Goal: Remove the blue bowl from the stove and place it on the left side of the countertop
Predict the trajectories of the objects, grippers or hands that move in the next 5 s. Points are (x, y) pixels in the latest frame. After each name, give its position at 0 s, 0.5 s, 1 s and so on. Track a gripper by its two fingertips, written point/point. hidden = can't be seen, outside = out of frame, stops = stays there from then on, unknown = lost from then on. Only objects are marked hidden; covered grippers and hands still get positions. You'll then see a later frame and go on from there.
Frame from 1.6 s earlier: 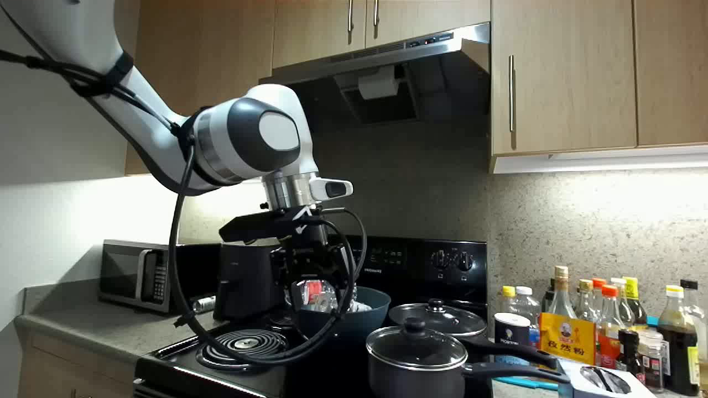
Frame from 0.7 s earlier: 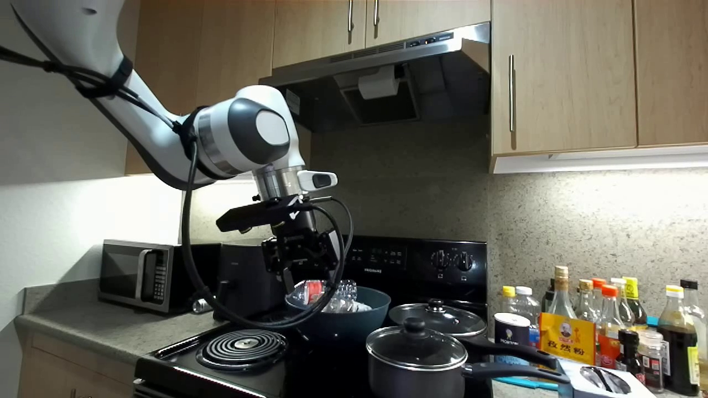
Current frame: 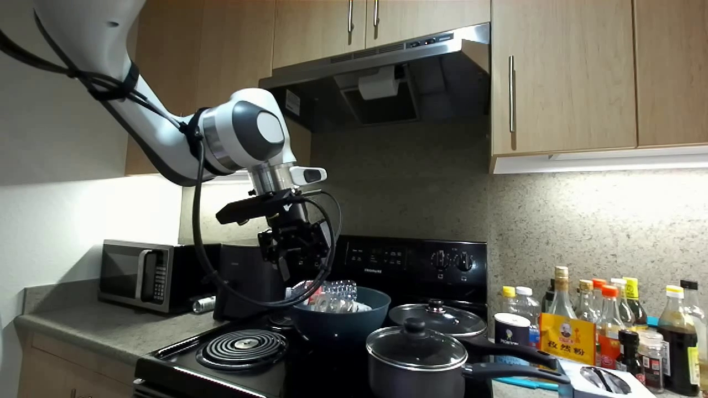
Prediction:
blue bowl: (337, 316) (337, 316) (337, 316) (337, 316) (337, 316) (337, 316) (337, 316) (337, 316) (333, 315) (322, 313) (307, 310)
clear plastic bottle with red label: (323, 294) (323, 294) (323, 294) (323, 294) (323, 294) (323, 294) (322, 294) (324, 300) (321, 298) (310, 296) (295, 294)
gripper: (325, 275)/(288, 279) (322, 273)/(291, 273) (331, 272)/(305, 276) (332, 273)/(308, 276) (351, 285)/(337, 283) (367, 300)/(358, 296) (363, 323)/(355, 318) (356, 328)/(352, 324) (354, 322)/(353, 321) (336, 305)/(335, 304) (324, 297)/(322, 297)

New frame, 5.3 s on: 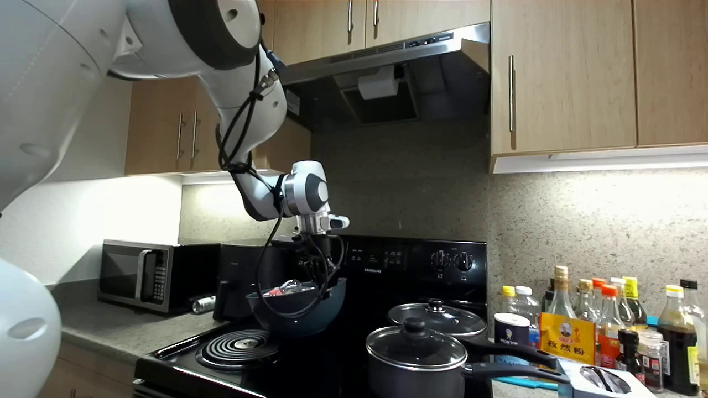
blue bowl: (298, 308) (282, 303) (254, 302) (236, 309) (226, 313) (226, 312) (232, 311) (239, 311) (224, 303) (194, 299) (170, 307)
clear plastic bottle with red label: (285, 293) (270, 286) (243, 284) (222, 289) (212, 294) (213, 293) (217, 291) (224, 289) (212, 284) (182, 281) (158, 288)
gripper: (326, 299)/(325, 299) (313, 289)/(312, 288) (294, 283)/(292, 282) (272, 300)/(270, 299) (262, 301)/(260, 300) (259, 297)/(257, 296) (267, 303)/(265, 302) (277, 305)/(275, 304) (263, 289)/(261, 288) (228, 280)/(226, 279) (209, 295)/(207, 294)

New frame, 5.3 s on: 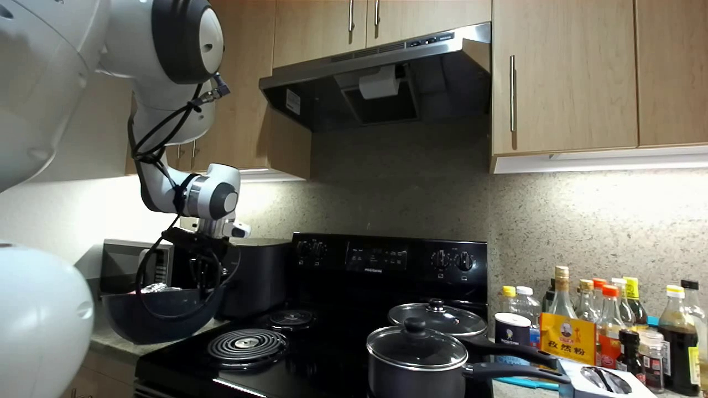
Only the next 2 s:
blue bowl: (163, 315) (158, 324) (169, 321) (177, 318) (177, 318)
gripper: (205, 300)/(203, 299) (197, 312)/(195, 311) (208, 310)/(207, 309) (227, 306)/(223, 302) (235, 289)/(224, 280)

